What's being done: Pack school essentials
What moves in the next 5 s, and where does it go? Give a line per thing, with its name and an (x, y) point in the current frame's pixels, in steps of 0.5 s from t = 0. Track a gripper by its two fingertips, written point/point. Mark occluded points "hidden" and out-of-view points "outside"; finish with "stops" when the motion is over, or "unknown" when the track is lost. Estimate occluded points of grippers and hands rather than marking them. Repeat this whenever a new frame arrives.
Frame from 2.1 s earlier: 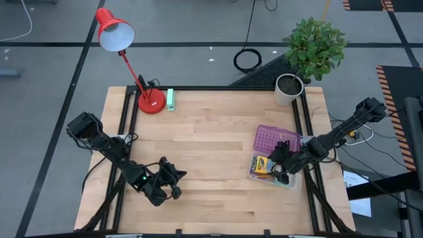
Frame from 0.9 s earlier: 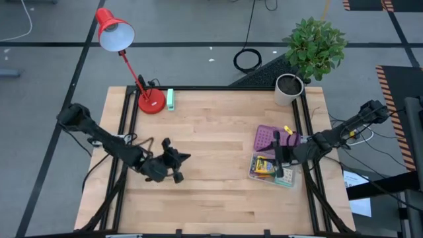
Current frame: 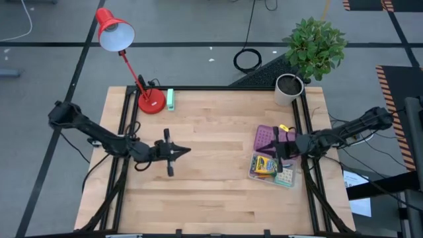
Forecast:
robot's left gripper: (191, 149)/(191, 150) (189, 154)/(189, 154) (189, 154)/(189, 154) (189, 153)/(189, 153) (189, 152)/(189, 152) (189, 152)/(189, 152) (189, 152)/(189, 152) (178, 149)/(178, 149) (175, 146)/(175, 146) (172, 145)/(172, 146) (171, 141)/(171, 142)
robot's right gripper: (257, 150)/(257, 150) (259, 150)/(259, 150) (261, 153)/(261, 153) (264, 148)/(264, 148) (267, 143)/(267, 143) (267, 145)/(267, 145) (265, 141)/(265, 141) stops

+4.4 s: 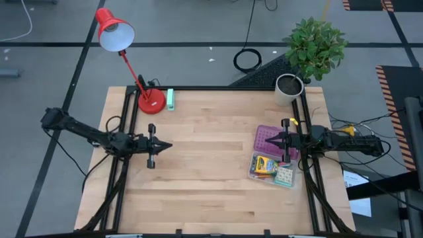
robot's left gripper: (173, 145)/(173, 146) (171, 142)/(171, 142) (170, 141)/(170, 141) (165, 141)/(165, 141) stops

